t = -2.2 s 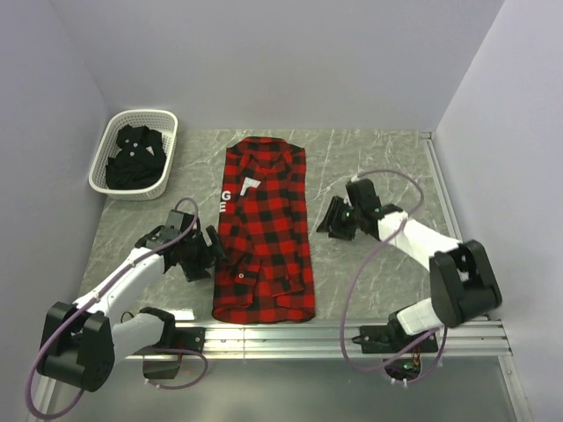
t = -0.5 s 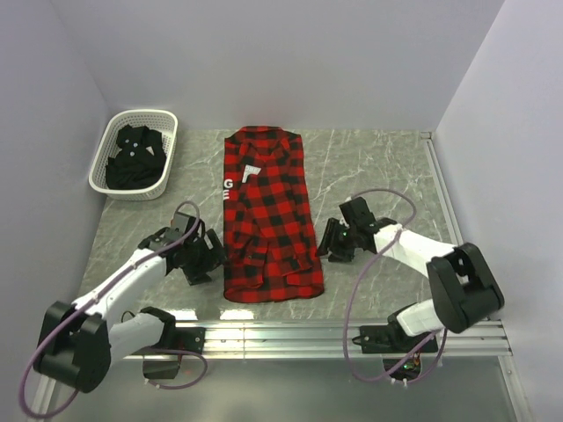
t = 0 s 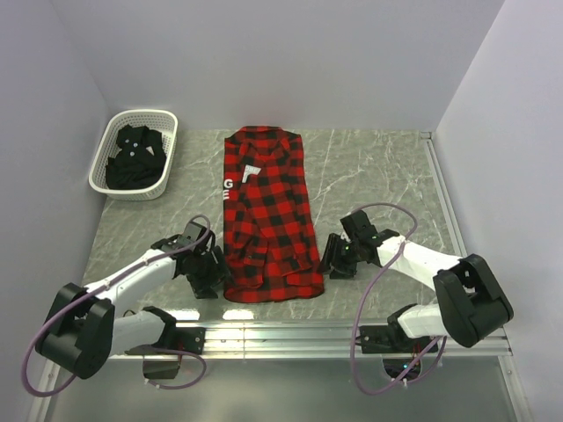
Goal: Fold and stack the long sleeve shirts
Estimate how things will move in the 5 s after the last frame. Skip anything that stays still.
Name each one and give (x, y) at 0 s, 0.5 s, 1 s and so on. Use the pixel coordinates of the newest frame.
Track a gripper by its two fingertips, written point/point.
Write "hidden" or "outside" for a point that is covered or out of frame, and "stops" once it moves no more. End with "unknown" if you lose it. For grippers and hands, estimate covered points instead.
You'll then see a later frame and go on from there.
red and black plaid shirt: (269, 217) (269, 217) (269, 222) (269, 212) (267, 191) (267, 182) (267, 177) stops
robot's left gripper: (217, 296)/(235, 284) (230, 294)/(235, 291) (230, 295)/(230, 295) (231, 263)/(231, 263) (229, 206)/(229, 206) (233, 186)/(233, 186) (238, 170)/(238, 170) (236, 170)/(237, 169) (218, 149)/(240, 137) (194, 166)/(221, 155) (179, 187)/(208, 178)
robot's right gripper: (317, 272)/(329, 276) (315, 279)/(320, 281) (319, 287)/(319, 287) (312, 257)/(312, 257) (301, 206)/(301, 206) (303, 190)/(303, 190) (305, 173)/(305, 173) (302, 173)/(304, 174) (305, 152)/(318, 155) (287, 186)/(294, 187) (275, 182)/(281, 183)

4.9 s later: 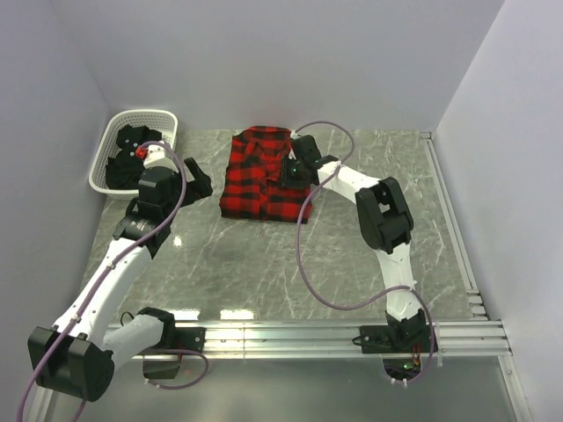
robot's left gripper: (179, 187)/(208, 178) (180, 188)/(209, 179) (193, 191)/(220, 182) (231, 169)/(254, 161) (251, 173)/(271, 173) (247, 178)/(265, 179) (237, 171)/(253, 172) (241, 151)/(259, 148) (249, 156)/(263, 154) (251, 164)/(262, 163) (253, 168)/(253, 168)
robot's right gripper: (278, 187)/(284, 187) (263, 168)/(270, 169) (270, 166)/(280, 169) (281, 182)/(288, 185) (285, 196)/(291, 200) (288, 198)/(294, 202) stops

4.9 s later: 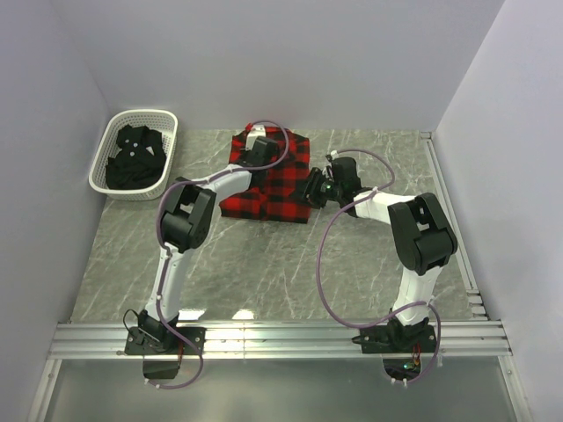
red and black plaid shirt: (267, 176) (267, 176) (267, 176) (267, 176) (267, 181) (275, 201) (275, 206) stops
robot's left gripper: (254, 168)/(254, 168) (249, 159)/(249, 159) (250, 158)/(268, 155) (239, 163)/(256, 158) (229, 209)/(244, 202) (229, 227)/(246, 220) (210, 206)/(238, 198) (171, 193)/(203, 184) stops
robot's right gripper: (290, 196)/(295, 200) (289, 197)/(295, 201) (289, 197)/(294, 201) (285, 179)/(290, 183) (279, 202)/(284, 207) (286, 236)/(291, 241) (286, 206)/(292, 210) (263, 199)/(269, 202) (255, 204)/(261, 207) (259, 207)/(259, 207) (267, 198)/(267, 198)

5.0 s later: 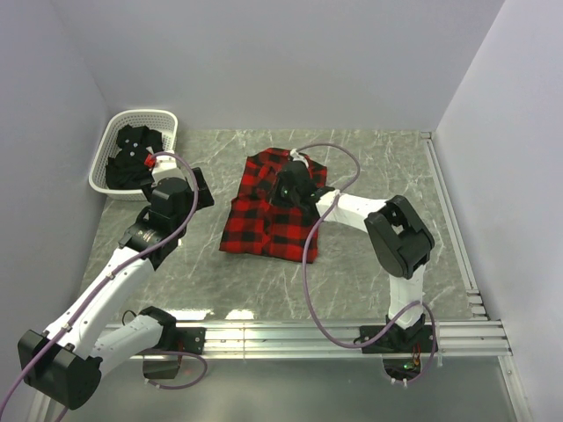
robot's left gripper: (172, 194)/(204, 186) (178, 195)/(210, 189) (208, 212)/(234, 208) (230, 252)/(246, 247) (228, 249)/(247, 243) (254, 243)/(262, 241) (259, 268)/(267, 267) (252, 232)/(272, 232) (245, 182)/(270, 178) (255, 190)/(274, 188) (248, 192)/(265, 186)
robot's right gripper: (268, 199)/(268, 199) (275, 204)/(284, 208) (290, 216)/(297, 220) (301, 254)/(307, 259) (302, 244)/(308, 247) (276, 241)/(281, 244) (280, 266)/(284, 270) (293, 226)/(297, 229) (307, 208)/(317, 213) (306, 208)/(315, 212) (309, 213)/(309, 213)

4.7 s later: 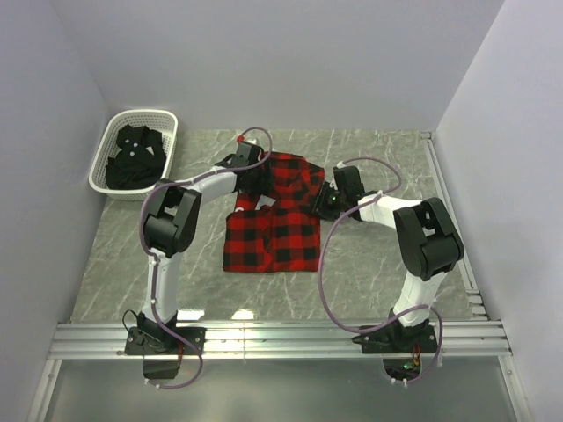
robot's left gripper: (254, 190)/(272, 186) (242, 197)/(260, 190) (237, 191)/(256, 183) (230, 183)/(251, 173) (239, 179)/(260, 172) (241, 187)/(262, 180) (241, 185)/(260, 177) (240, 185)/(257, 175) (238, 183)/(254, 173) (233, 182)/(254, 169) (240, 196)/(256, 186)
robot's right gripper: (307, 212)/(313, 215) (311, 211)/(311, 211) (313, 209)/(313, 209) (312, 205)/(321, 210) (320, 234)/(330, 239) (320, 245)/(329, 249) (323, 248)/(327, 250) (326, 252)/(326, 252) (330, 258)/(330, 258) (322, 237)/(332, 240) (307, 210)/(314, 213)

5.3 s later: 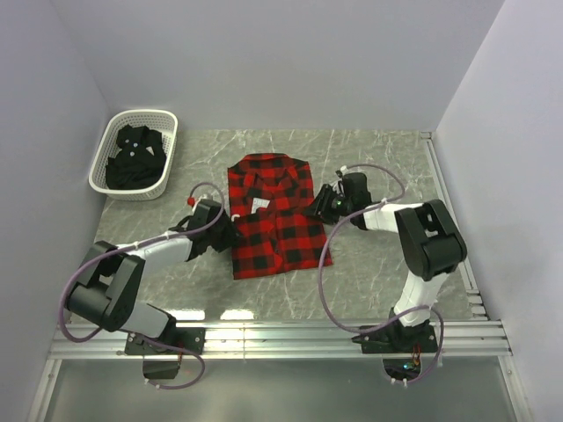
red and black plaid shirt: (276, 217) (276, 215) (276, 215) (276, 216) (276, 217) (276, 217) (276, 217) (275, 222) (272, 234) (270, 239) (260, 230)
robot's left gripper: (234, 241)/(243, 234) (233, 232)/(248, 221) (249, 258)/(262, 253) (244, 266)/(258, 261) (239, 270)/(251, 265) (230, 230)/(255, 223) (242, 185)/(266, 183) (232, 198)/(254, 192) (226, 252)/(245, 236) (225, 220)/(247, 211) (213, 231)/(232, 219)
robot's right gripper: (303, 213)/(309, 216) (303, 205)/(309, 208) (275, 256)/(280, 258) (282, 259)/(288, 261) (308, 260)/(313, 264) (316, 245)/(324, 249) (309, 256)/(319, 258) (313, 243)/(322, 246) (325, 202)/(335, 205) (331, 235)/(340, 239) (319, 219)/(325, 222)

